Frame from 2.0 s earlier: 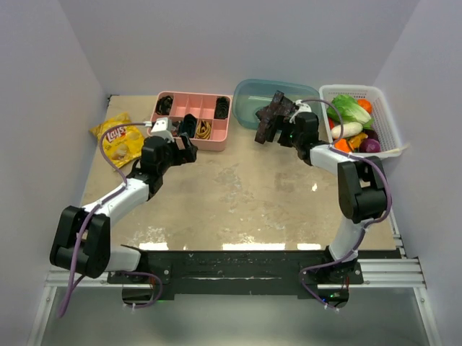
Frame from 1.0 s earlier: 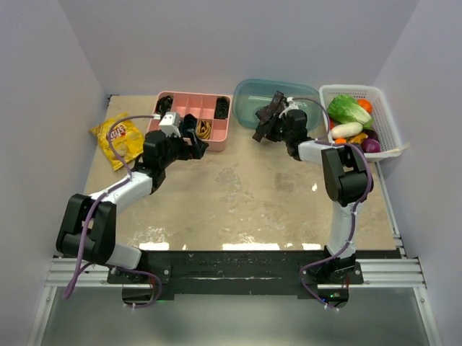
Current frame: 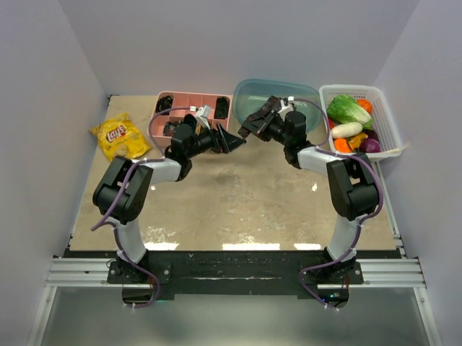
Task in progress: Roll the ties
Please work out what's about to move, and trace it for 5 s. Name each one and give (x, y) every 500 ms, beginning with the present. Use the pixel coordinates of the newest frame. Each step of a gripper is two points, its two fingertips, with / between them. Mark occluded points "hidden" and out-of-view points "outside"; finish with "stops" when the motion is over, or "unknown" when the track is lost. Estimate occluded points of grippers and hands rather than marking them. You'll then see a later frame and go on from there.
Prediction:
dark patterned necktie: (263, 115) (263, 115) (262, 115) (250, 115) (223, 120) (228, 135) (231, 130) (229, 138) (238, 165) (246, 193) (244, 180)
robot's left gripper: (235, 138)/(245, 140) (243, 133)/(246, 133) (243, 130)/(243, 130) (226, 89)/(226, 90) (195, 92)/(195, 92) (199, 115)/(199, 115) (194, 132)/(194, 132) (194, 145)/(194, 145) (197, 135)/(197, 136) (198, 147)/(198, 147) (194, 155)/(194, 155)
robot's right gripper: (243, 125)/(244, 125) (241, 127)/(241, 127) (239, 122)/(247, 129) (250, 128)/(263, 137) (248, 131)/(260, 143) (238, 129)/(246, 144) (235, 129)/(238, 136) (238, 124)/(238, 125) (262, 125)/(262, 126) (277, 171)/(284, 177) (271, 176)/(287, 184)

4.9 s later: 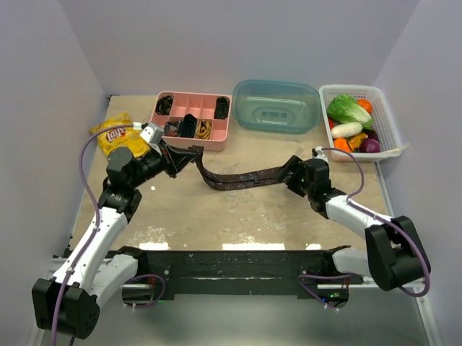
dark patterned necktie: (245, 180) (241, 181) (241, 181) (254, 184) (258, 185) (258, 186) (258, 186) (257, 192) stops
robot's left gripper: (195, 153)/(195, 153) (187, 161)/(187, 161) (172, 174)/(172, 174) (163, 182)/(164, 182) (176, 176)/(177, 176) (179, 182)/(179, 182) (171, 180)/(172, 180) (159, 180)/(166, 181) (149, 164)/(168, 164) (141, 184)/(159, 177) (151, 182)/(162, 176)
robot's right gripper: (273, 173)/(288, 182) (239, 169)/(258, 169) (241, 177)/(260, 174) (257, 185)/(277, 183) (263, 175)/(285, 172) (234, 168)/(254, 161) (218, 183)/(235, 173) (221, 198)/(236, 185) (221, 193)/(238, 179) (191, 172)/(206, 163) (182, 176)/(184, 175)

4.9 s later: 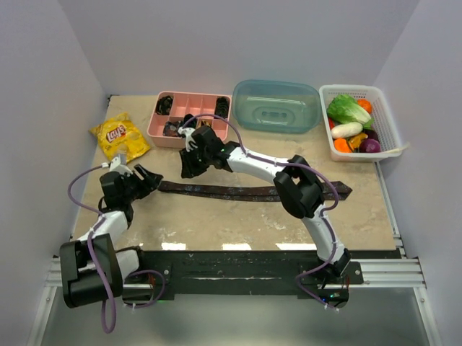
robot's left gripper: (150, 182)/(161, 176) (154, 182)/(162, 178) (156, 188)/(163, 184) (161, 185)/(163, 183) (162, 180)/(162, 180) (165, 177)/(165, 177) (169, 177)/(169, 176) (167, 174)/(167, 174) (173, 175)/(173, 175) (180, 179)/(180, 179) (181, 183)/(187, 182)
robot's right gripper: (182, 176)/(185, 174) (171, 177)/(171, 177) (170, 187)/(170, 187) (170, 187)/(170, 187) (171, 185)/(171, 185) (172, 182)/(172, 182) (171, 184)/(171, 184) (173, 184)/(173, 184) (181, 169)/(181, 169) (193, 170)/(193, 170) (192, 171)/(192, 171)

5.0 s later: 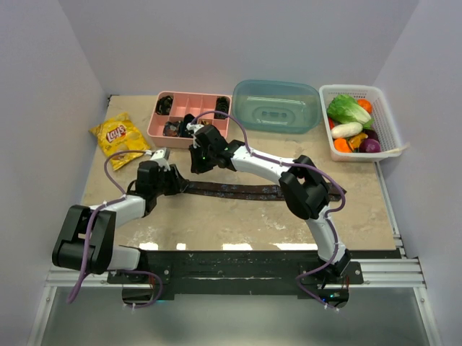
robot's left gripper: (181, 183)/(188, 182) (186, 185)/(186, 185) (188, 187)/(188, 187) (186, 183)/(188, 183) (163, 175)/(174, 171) (168, 183)/(177, 178) stops
robot's right gripper: (192, 171)/(192, 171) (190, 172)/(190, 172) (189, 181)/(189, 181) (191, 184)/(191, 184) (190, 183)/(190, 183) (190, 183)/(190, 183) (191, 183)/(191, 183) (191, 182)/(191, 182) (192, 184)/(192, 184) (189, 175)/(189, 174) (187, 174)/(188, 174)

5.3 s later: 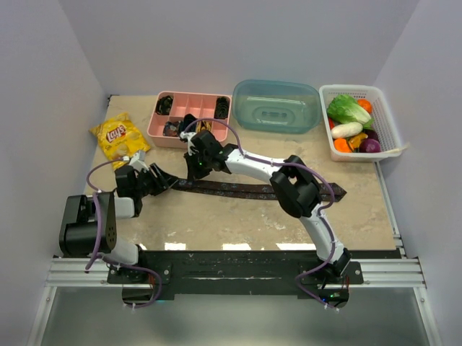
robot's left gripper: (171, 181)/(177, 178) (172, 182)/(178, 179) (177, 179)/(178, 179) (175, 175)/(176, 175) (182, 173)/(182, 173) (185, 173)/(185, 173) (183, 174)/(184, 174) (181, 174)/(182, 174) (180, 174)/(181, 174) (186, 175)/(187, 174) (190, 179)/(196, 178)
robot's right gripper: (189, 179)/(189, 179) (189, 182)/(189, 182) (189, 181)/(189, 181) (190, 182)/(190, 182) (188, 182)/(189, 182) (187, 184)/(187, 184) (185, 186)/(185, 186) (186, 184)/(186, 184) (192, 177)/(192, 177) (201, 174)/(201, 174) (203, 176)/(203, 176)

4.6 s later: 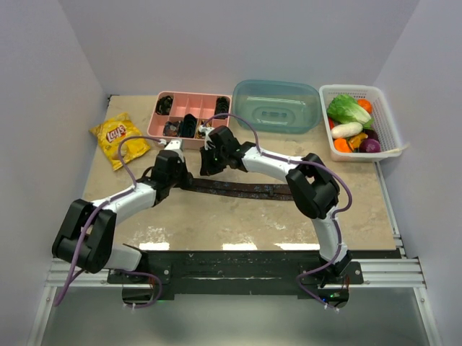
robot's left gripper: (188, 176)/(189, 176) (191, 178)/(200, 177) (200, 180)/(200, 180) (203, 181)/(203, 181) (198, 177)/(202, 176) (173, 171)/(186, 166) (179, 183)/(190, 177) (183, 184)/(191, 180) (189, 183)/(192, 182) (190, 182)/(190, 182) (183, 175)/(183, 175)
robot's right gripper: (201, 174)/(201, 174) (204, 176)/(204, 176) (205, 177)/(205, 177) (206, 177)/(206, 177) (205, 176)/(205, 176) (202, 176)/(202, 176) (198, 176)/(198, 176) (202, 184)/(202, 184) (202, 183)/(202, 183) (202, 183)/(202, 183) (199, 179)/(199, 179)

